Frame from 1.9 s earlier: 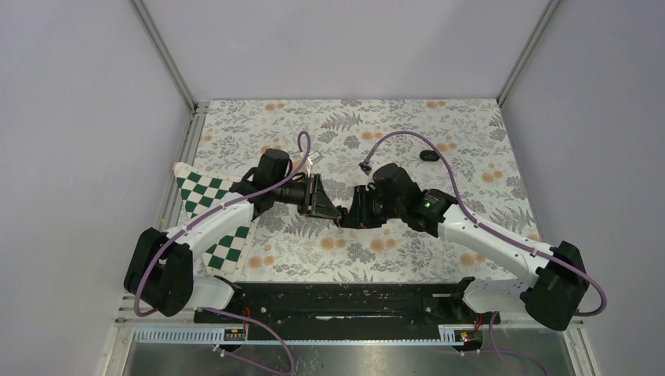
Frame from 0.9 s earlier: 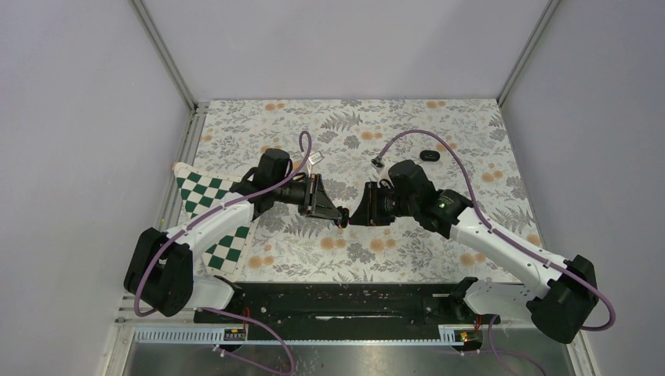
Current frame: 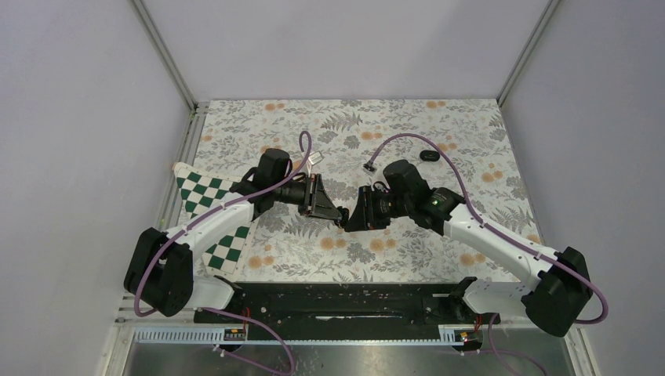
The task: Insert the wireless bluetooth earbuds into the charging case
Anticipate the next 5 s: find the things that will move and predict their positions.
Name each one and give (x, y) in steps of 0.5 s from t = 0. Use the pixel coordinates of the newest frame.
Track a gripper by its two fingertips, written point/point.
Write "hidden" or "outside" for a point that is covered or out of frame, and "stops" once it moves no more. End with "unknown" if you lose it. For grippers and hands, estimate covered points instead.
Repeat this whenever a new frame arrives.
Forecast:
robot's right gripper: (346, 228)/(350, 228) (344, 228)/(348, 227) (344, 228)/(348, 228) (344, 228)/(348, 227) (344, 226)/(348, 226) (346, 224)/(350, 223) (348, 223)/(352, 222) (350, 222)/(354, 221) (350, 220)/(354, 219) stops

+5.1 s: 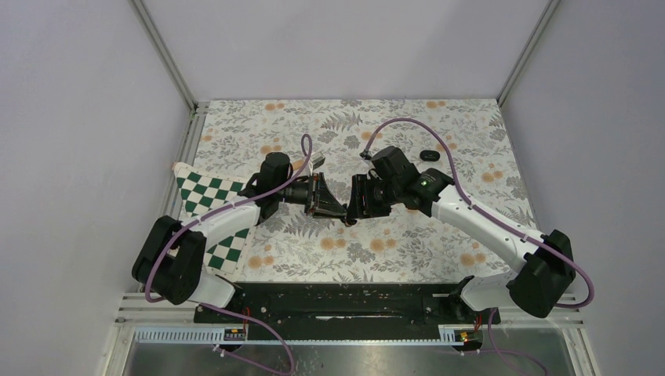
robot's right gripper: (346, 217)/(359, 216) (347, 214)/(369, 212) (365, 217)/(365, 217) (356, 229)/(357, 229) (356, 226)/(357, 226) (354, 224)/(355, 224) (356, 223)/(356, 223) (357, 222)/(358, 222) (356, 219)/(356, 219) (358, 217)/(362, 217) (364, 217)/(373, 220)

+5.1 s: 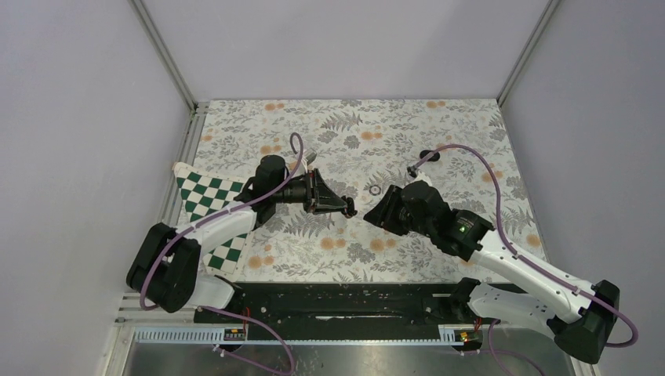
robot's right gripper: (365, 216)/(374, 220) (359, 209)/(368, 216) (353, 203)/(360, 209) (350, 202)/(356, 208) (350, 203)/(354, 206) (350, 203)/(353, 205) (349, 205)/(352, 207) (349, 207)/(352, 208) (346, 209)/(352, 210) (350, 208)/(364, 209) (373, 220)/(380, 224)

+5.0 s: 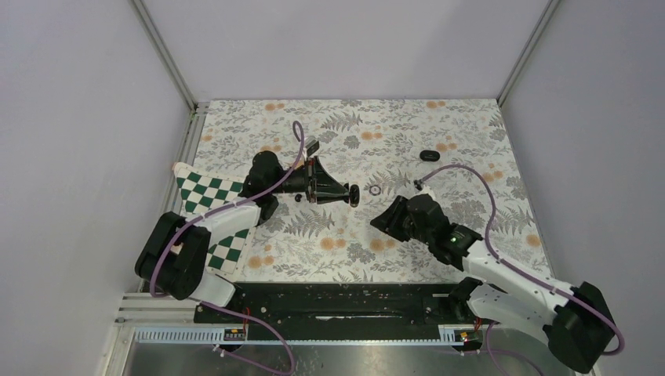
small black charging case with blue light: (352, 195) (352, 194) (352, 192) (351, 191) (351, 194) (350, 195) (357, 197) (397, 199) (428, 202) (434, 205) (435, 207)
robot's left gripper: (349, 195)/(349, 192) (349, 193)/(348, 190) (348, 194)/(347, 191) (348, 194)/(347, 191) (348, 195)/(348, 192) (347, 198)/(347, 195) (336, 195)/(346, 187) (294, 204)/(315, 193) (281, 208)/(302, 195) stops
robot's right gripper: (371, 221)/(378, 225) (348, 201)/(351, 203) (350, 192)/(353, 193) (359, 197)/(368, 201) (354, 190)/(361, 194) (353, 191)/(354, 192) (360, 192)/(362, 194) (423, 192)/(426, 195) (433, 198)/(435, 201) (435, 196)/(446, 210) (446, 159)/(463, 176)

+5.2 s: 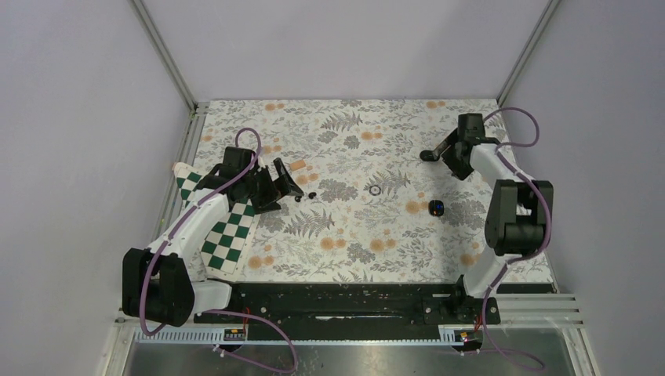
black oval charging case: (429, 156) (429, 156) (429, 156) (425, 165) (398, 200) (372, 235) (368, 234) (364, 229) (362, 218) (356, 210) (351, 208)
robot's left gripper: (280, 206)/(302, 193) (282, 206)/(303, 193) (284, 206)/(305, 193) (285, 206)/(305, 193) (298, 211)/(320, 202) (301, 213)/(324, 204) (308, 216)/(330, 207) (309, 216)/(331, 208) (316, 216)/(335, 209) (337, 208)/(344, 206) (339, 208)/(344, 208)
robot's right gripper: (437, 158)/(453, 173) (425, 144)/(440, 158) (425, 151)/(437, 161) (422, 163)/(431, 171) (379, 216)/(390, 220) (364, 234)/(381, 238) (372, 233)/(385, 237) (363, 224)/(369, 227) (368, 220)/(371, 222) (354, 207)/(356, 208) (350, 204)/(351, 204)

